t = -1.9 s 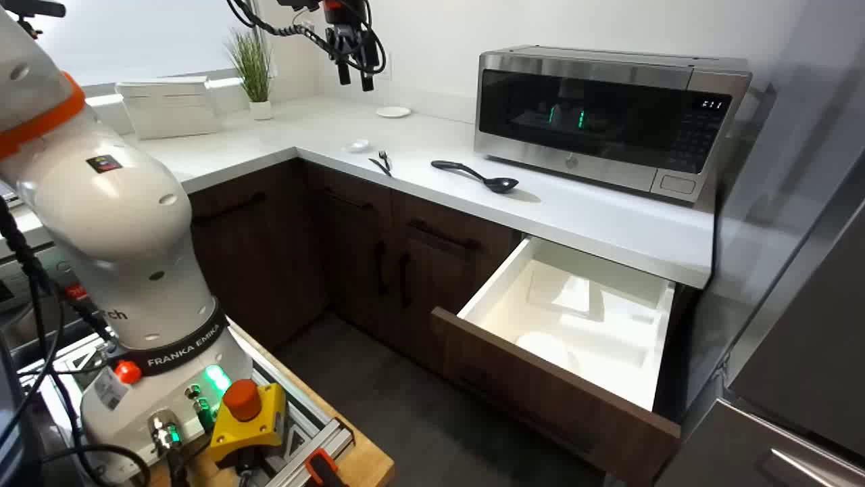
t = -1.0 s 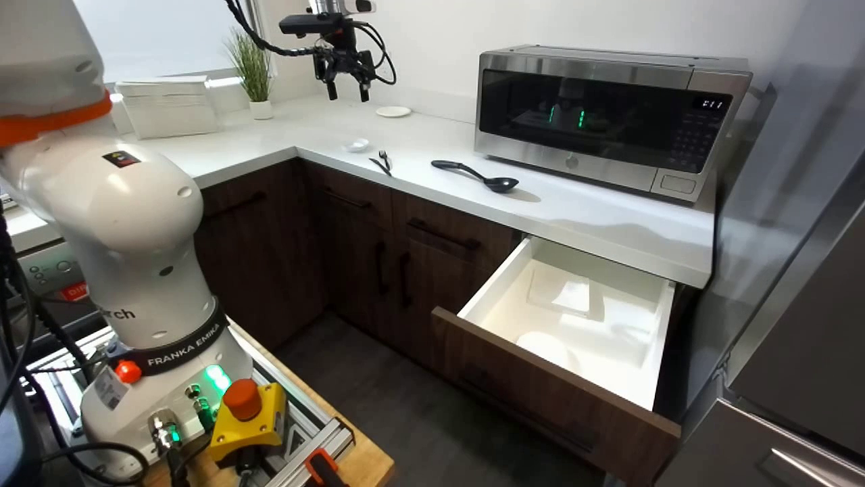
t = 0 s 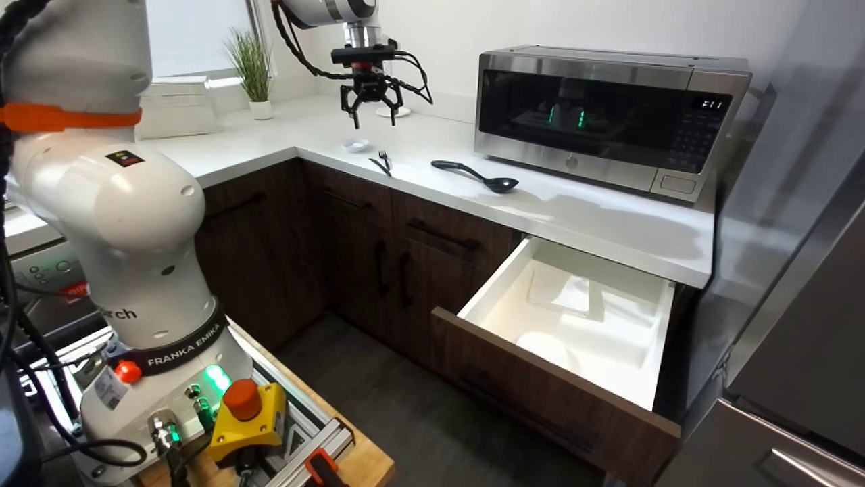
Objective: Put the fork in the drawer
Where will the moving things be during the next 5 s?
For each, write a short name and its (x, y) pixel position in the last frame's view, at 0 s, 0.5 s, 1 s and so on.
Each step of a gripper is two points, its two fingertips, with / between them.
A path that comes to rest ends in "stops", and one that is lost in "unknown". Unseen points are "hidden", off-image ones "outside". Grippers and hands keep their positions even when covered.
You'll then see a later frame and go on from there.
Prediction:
black plastic fork: (384, 160) (384, 160) (384, 160) (384, 160) (384, 160) (384, 160) (385, 158) (385, 147) (393, 139) (411, 141) (428, 144)
gripper: (394, 126)/(361, 129) (408, 137)/(377, 142) (401, 145)/(370, 149) (395, 152)/(365, 156) (397, 152)/(368, 156) (398, 157)/(373, 160) (393, 160)/(383, 161) (388, 159)/(387, 159) (393, 139)/(391, 139) (419, 149)/(417, 149) (416, 148)/(414, 148)

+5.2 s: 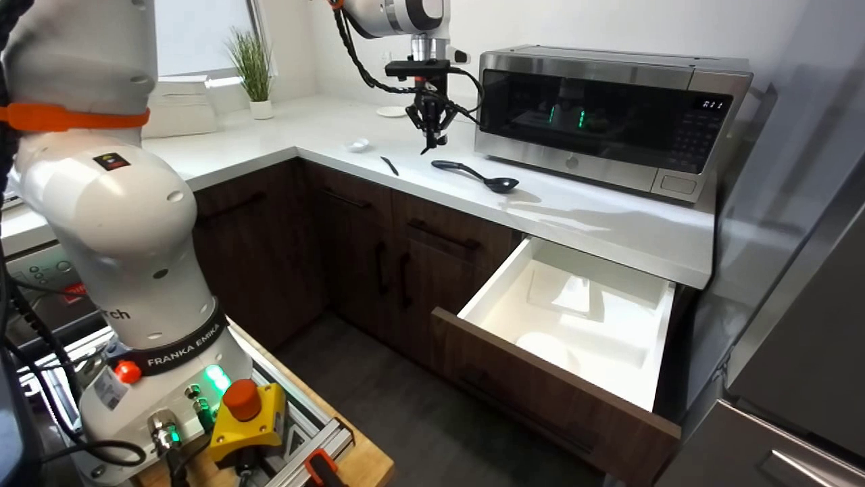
black plastic fork: (434, 145) (482, 187) (530, 229) (573, 267) (594, 289) (611, 307) stops
gripper: (435, 149)/(433, 149) (520, 181)/(518, 181) (559, 239)/(558, 238) (563, 271)/(562, 270) (560, 257)/(554, 249) (516, 186)/(497, 179) (444, 151)/(422, 148) (441, 151)/(415, 148) (406, 144)/(376, 143) (406, 139)/(373, 139) (407, 136)/(374, 137)

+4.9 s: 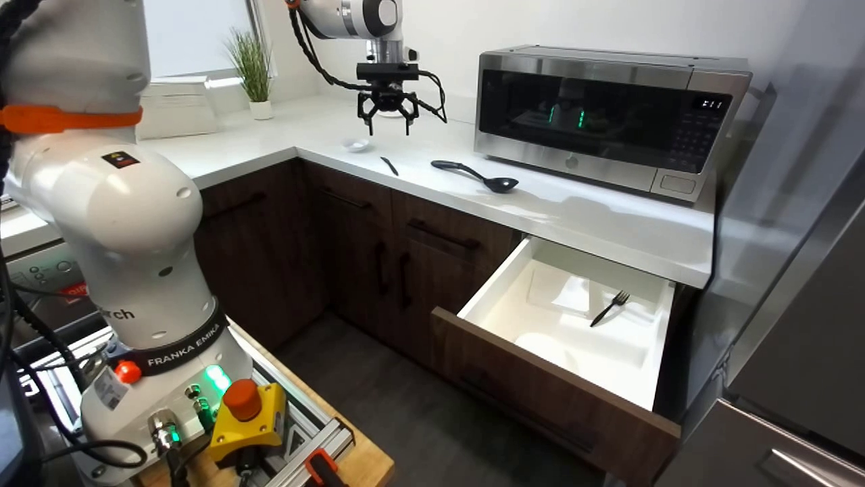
black plastic knife: (389, 165) (389, 165) (389, 165) (389, 165) (389, 165) (389, 165) (389, 165) (391, 165) (409, 152) (459, 167) (505, 204)
gripper: (407, 135)/(374, 136) (407, 139)/(375, 140) (409, 150)/(379, 154) (410, 150)/(382, 156) (409, 156)/(382, 161) (406, 160)/(384, 164) (402, 165)/(387, 167) (393, 166)/(389, 167) (411, 144)/(407, 145) (459, 163)/(454, 163) (529, 205)/(523, 204)

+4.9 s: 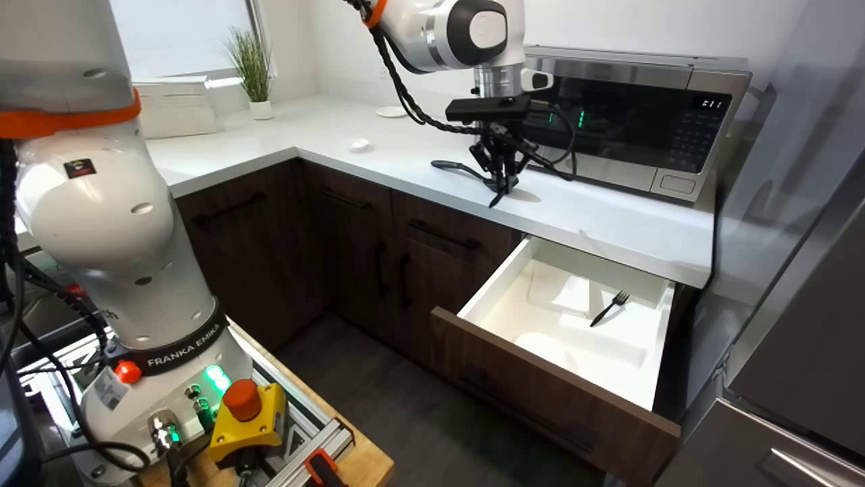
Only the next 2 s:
black plastic knife: (501, 193) (515, 235) (524, 268) (525, 308) (527, 328)
gripper: (508, 193)/(502, 193) (547, 240)/(542, 239) (527, 271)/(522, 269) (534, 276)/(514, 268) (518, 194)/(480, 187)

